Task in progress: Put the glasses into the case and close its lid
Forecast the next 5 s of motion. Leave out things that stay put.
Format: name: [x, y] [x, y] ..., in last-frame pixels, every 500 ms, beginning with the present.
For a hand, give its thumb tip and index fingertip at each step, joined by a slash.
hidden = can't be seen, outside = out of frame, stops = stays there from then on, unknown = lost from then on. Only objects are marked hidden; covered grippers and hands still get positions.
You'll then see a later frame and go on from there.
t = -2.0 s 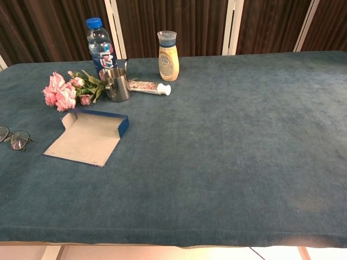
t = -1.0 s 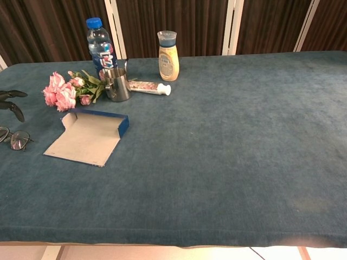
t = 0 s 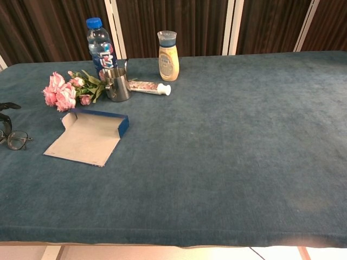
wire-rimmed glasses: [8, 138] [5, 140] [8, 132] [51, 120] [82, 113] [88, 116] [86, 121] [87, 124] [89, 124] stops
left robot hand: [0, 139]/[7, 136] [0, 140]/[4, 138] [3, 130]/[7, 129] [45, 118]/[49, 118] [76, 111]/[80, 112] [83, 113]/[86, 114] [80, 118]/[84, 119] [80, 123]/[85, 121] [79, 125]/[86, 116] [73, 125]/[81, 113] [62, 151]/[75, 132]

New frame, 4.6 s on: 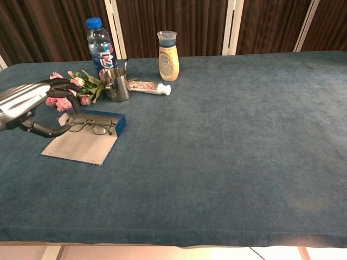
left robot hand: [71, 126]/[79, 113] [60, 158]/[74, 137] [60, 165]/[75, 144] [63, 162]/[75, 146] [65, 160]/[75, 146] [63, 161]/[75, 146] [64, 160]/[76, 146] [65, 160]/[76, 145] [64, 159]/[76, 145] [65, 157]/[76, 144] [70, 157]/[78, 145]

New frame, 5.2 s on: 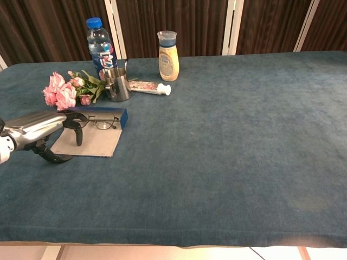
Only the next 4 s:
wire-rimmed glasses: [94, 121] [97, 118] [102, 110] [102, 109] [104, 112] [115, 128] [114, 134] hidden hidden
blue glasses case: [91, 132] [94, 126] [100, 116] [101, 112] [101, 113] [108, 130] [110, 133] [109, 128] [107, 128]
left robot hand: [73, 157]/[80, 146] [76, 148]/[82, 138] [81, 132]/[85, 122] [87, 121]/[89, 112] [89, 122]/[88, 117] [87, 128]/[88, 123] [100, 125]/[98, 117] [104, 119]/[100, 112] [95, 117]/[105, 95]

